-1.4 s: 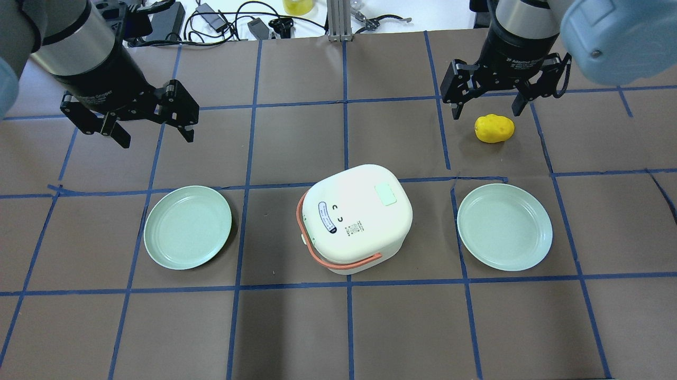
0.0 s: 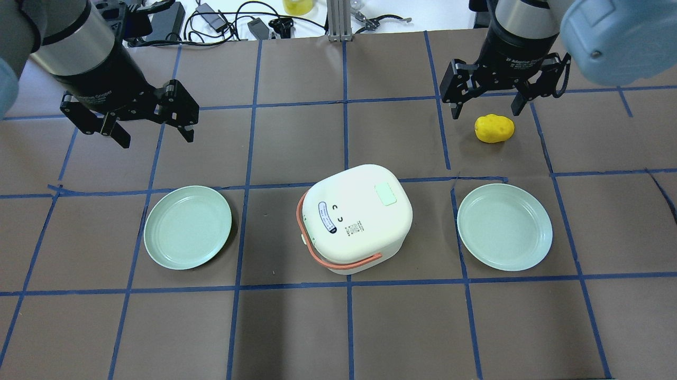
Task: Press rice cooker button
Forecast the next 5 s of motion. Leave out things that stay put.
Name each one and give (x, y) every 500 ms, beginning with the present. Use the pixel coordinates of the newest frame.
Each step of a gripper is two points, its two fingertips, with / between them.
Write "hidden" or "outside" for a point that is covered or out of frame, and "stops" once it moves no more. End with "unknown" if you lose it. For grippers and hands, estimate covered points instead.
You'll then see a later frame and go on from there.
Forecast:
robot's right gripper: (457, 114)/(513, 111) (457, 115)/(513, 112) (456, 115)/(511, 112) (452, 115)/(507, 113) (450, 116)/(498, 115) (448, 126)/(462, 126) (418, 144)/(421, 144) (393, 162)/(396, 162) (387, 176)/(389, 176) (386, 184)/(387, 184) (385, 189)/(387, 189)

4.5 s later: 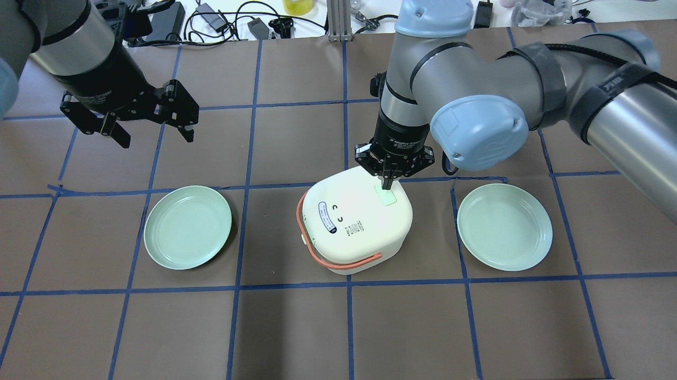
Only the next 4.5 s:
robot's right gripper: (386, 184)/(387, 184) (385, 189)/(387, 189) (386, 195)/(387, 195) (386, 196)/(388, 196) (382, 180)/(386, 181) (377, 132)/(395, 136) (401, 107)/(455, 112) (440, 102)/(495, 101) (458, 98)/(514, 94) (470, 101)/(527, 97)

